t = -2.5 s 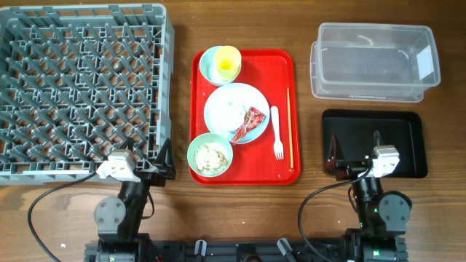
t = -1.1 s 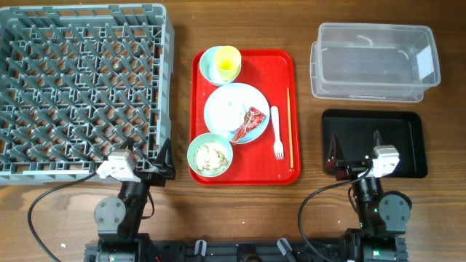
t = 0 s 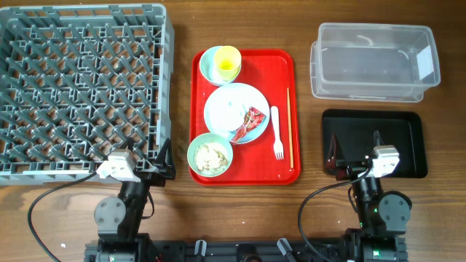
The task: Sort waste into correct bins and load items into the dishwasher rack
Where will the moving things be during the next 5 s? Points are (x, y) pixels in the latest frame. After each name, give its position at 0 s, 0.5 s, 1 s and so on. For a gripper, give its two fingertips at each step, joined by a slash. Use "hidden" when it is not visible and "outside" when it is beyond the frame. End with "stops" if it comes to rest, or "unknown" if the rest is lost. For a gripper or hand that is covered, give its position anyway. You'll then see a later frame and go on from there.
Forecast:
robot's left gripper: (132, 139)/(166, 139) (132, 139)/(166, 139) (132, 139)/(166, 139) (132, 139)/(166, 139) (132, 139)/(166, 139) (132, 139)/(166, 139) (173, 141)/(193, 158) (151, 118)/(183, 117) (198, 109)/(232, 99) (160, 109)/(201, 100) (69, 136)/(102, 107)

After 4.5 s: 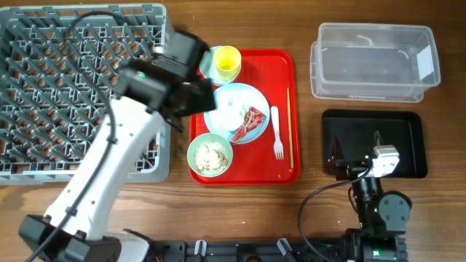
crumpled white napkin: (227, 112) (227, 112) (227, 112) (227, 112) (227, 112) (227, 112) (227, 112) (227, 112) (230, 112) (258, 97) (374, 19)
robot's left gripper: (160, 109)/(201, 100) (69, 136)/(102, 107) (63, 139)/(95, 109) stops
robot's right gripper: (334, 134)/(374, 132) (334, 134)/(374, 132) (327, 139)/(328, 137) (355, 114)/(363, 103) (309, 83)/(341, 83) (252, 69)/(281, 74) (231, 109)/(250, 110) (226, 113)/(244, 114) (229, 122)/(236, 122) (242, 88)/(243, 88) (379, 20)/(384, 26)

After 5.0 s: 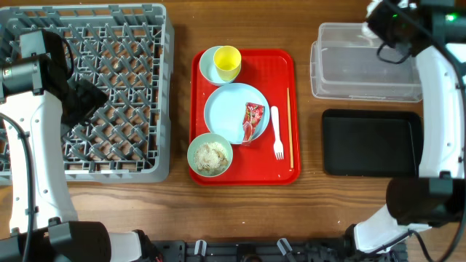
crumpled white napkin: (374, 19) (368, 74) stops
red wrapper: (252, 122) (252, 122) (252, 122) (252, 122) (252, 122) (253, 123) (263, 119) (298, 91) (333, 64) hidden (333, 64)
robot's right gripper: (379, 20)/(384, 26) (312, 45)/(322, 49) (250, 111)/(272, 115) (246, 122)/(261, 125) (246, 122)/(262, 125) (245, 124)/(259, 125) (250, 114)/(250, 114) (353, 32)/(362, 40) (319, 30)/(345, 49) (228, 79)/(264, 83) (286, 68)/(321, 83)

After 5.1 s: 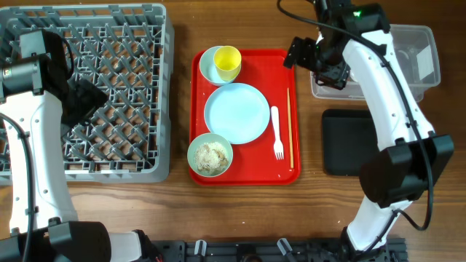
green bowl: (210, 155) (210, 155) (210, 155) (210, 155) hidden hidden (210, 155) (210, 155) (216, 155) (231, 154) (312, 129)
rice and food scraps: (210, 157) (210, 157) (210, 157) (210, 157) hidden hidden hidden hidden hidden (231, 156) (310, 132)
robot's right gripper: (289, 67)/(324, 82) (284, 37)/(317, 53) (252, 36)/(281, 51) (187, 145)/(218, 126) (202, 171)/(222, 157) (187, 177)/(202, 162) (202, 183)/(212, 170) (206, 181)/(214, 172) (210, 177)/(214, 172) (214, 168)/(214, 168) (292, 123)/(293, 123)

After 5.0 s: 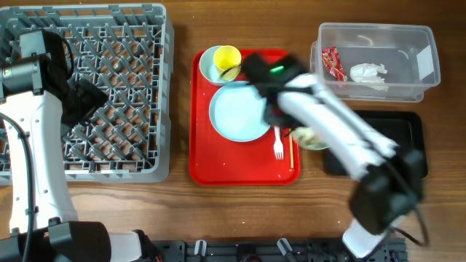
green bowl: (312, 129) (338, 124) (364, 120) (384, 117) (386, 115) (383, 115) (377, 117) (362, 123) (309, 147) (321, 139) (357, 114)
rice and food scraps: (310, 132) (340, 136) (369, 140) (381, 145) stops
robot's right gripper: (292, 123)/(293, 123) (374, 101)/(374, 102) (370, 106)/(369, 106) (392, 107)/(391, 107) (393, 104)/(393, 104) (394, 102)/(394, 102) (391, 107)/(391, 107) (376, 106)/(376, 106) (279, 142)/(279, 142) (318, 120)/(319, 120) (375, 99)/(375, 99)

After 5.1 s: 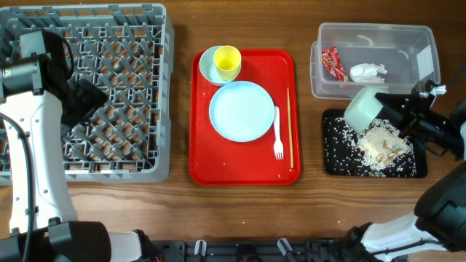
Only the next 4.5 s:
green bowl: (364, 109) (356, 109) (311, 126) (242, 150) (212, 153) stops
robot's left gripper: (63, 139)/(95, 108) (63, 139)/(95, 108) (63, 139)/(95, 108) (63, 139)/(95, 108) (63, 139)/(95, 108) (63, 139)/(95, 108) (102, 128)/(128, 95) (192, 139)/(229, 131) (219, 151)/(236, 151) (231, 155)/(238, 155)
robot's right gripper: (376, 95)/(376, 95) (378, 94)/(377, 94) (303, 119)/(303, 119) (211, 157)/(211, 157) (197, 161)/(211, 158) (328, 75)/(370, 92) (356, 72)/(397, 93) stops

